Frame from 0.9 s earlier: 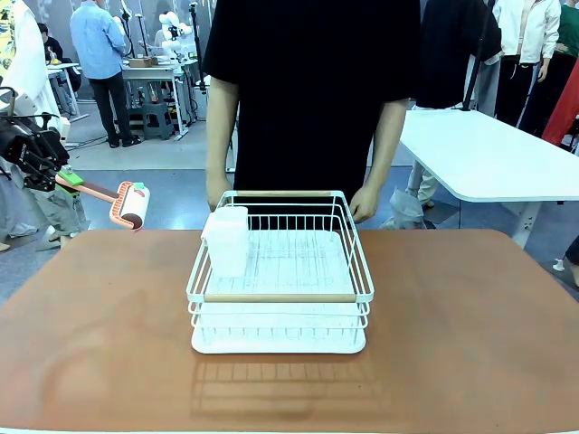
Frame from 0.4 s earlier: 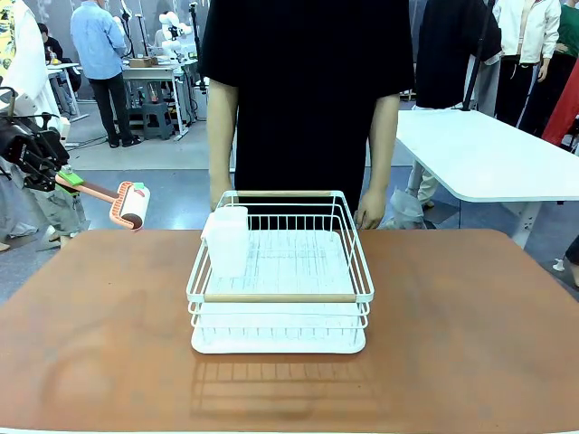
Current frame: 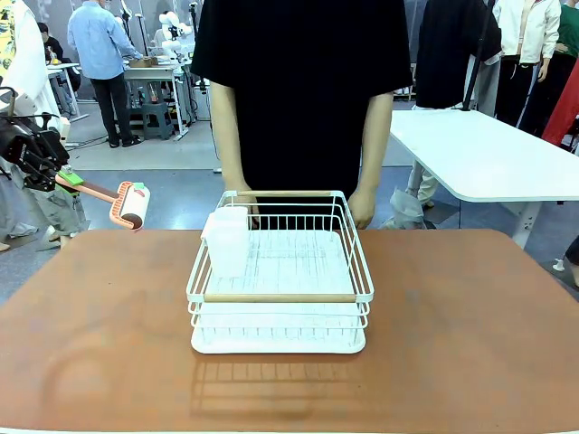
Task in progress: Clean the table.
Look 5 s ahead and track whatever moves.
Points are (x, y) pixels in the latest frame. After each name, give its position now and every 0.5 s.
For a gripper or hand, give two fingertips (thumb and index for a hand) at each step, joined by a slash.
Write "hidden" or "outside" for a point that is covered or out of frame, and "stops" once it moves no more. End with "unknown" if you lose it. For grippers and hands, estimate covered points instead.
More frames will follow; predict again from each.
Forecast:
pink lint roller: (119, 201) (119, 201) (122, 200) (130, 206) (139, 213) (144, 225) (145, 242) (143, 247) (140, 253) stops
human hand on the left: (257, 216)/(253, 227) (215, 212)/(209, 223) (207, 216)/(201, 225) (217, 214)/(211, 224) (227, 213)/(220, 222) (232, 212)/(226, 222) (231, 212)/(224, 222) (230, 212)/(223, 222) (228, 212)/(221, 222) (225, 213)/(218, 223) (221, 214)/(213, 225)
human hand on the right: (350, 222)/(356, 230) (319, 220)/(324, 231) (304, 216)/(308, 226) (318, 215)/(322, 225) (332, 214)/(336, 223) (341, 214)/(346, 223) (343, 216)/(347, 225) (340, 215)/(345, 224) (336, 214)/(340, 223) (331, 214)/(335, 223) (325, 215)/(329, 226)
robot's left gripper: (78, 185)/(76, 193) (78, 185)/(76, 193) (83, 183)/(80, 191) (94, 180)/(88, 188) (116, 191)/(113, 200) (126, 213)/(123, 221) (128, 230)/(125, 239) (126, 218)/(114, 254) (117, 228)/(102, 262) (94, 222)/(72, 260) (95, 222)/(73, 260)

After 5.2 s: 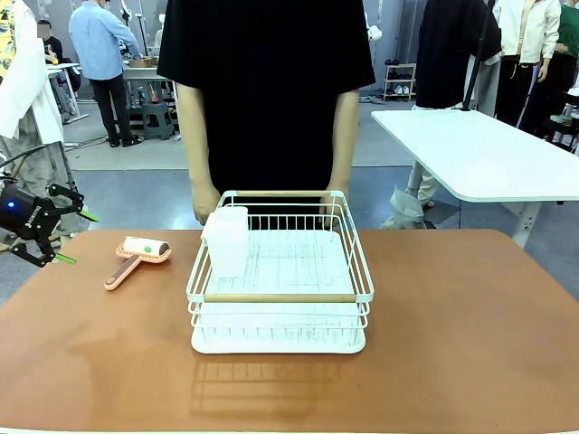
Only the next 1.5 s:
human hand on the left: (219, 214)/(212, 225) (215, 215)/(208, 227) (184, 237)/(170, 246) (147, 264)/(122, 268)
human hand on the right: (322, 216)/(327, 227) (319, 217)/(324, 228) (313, 209)/(318, 218) (307, 198)/(312, 206)

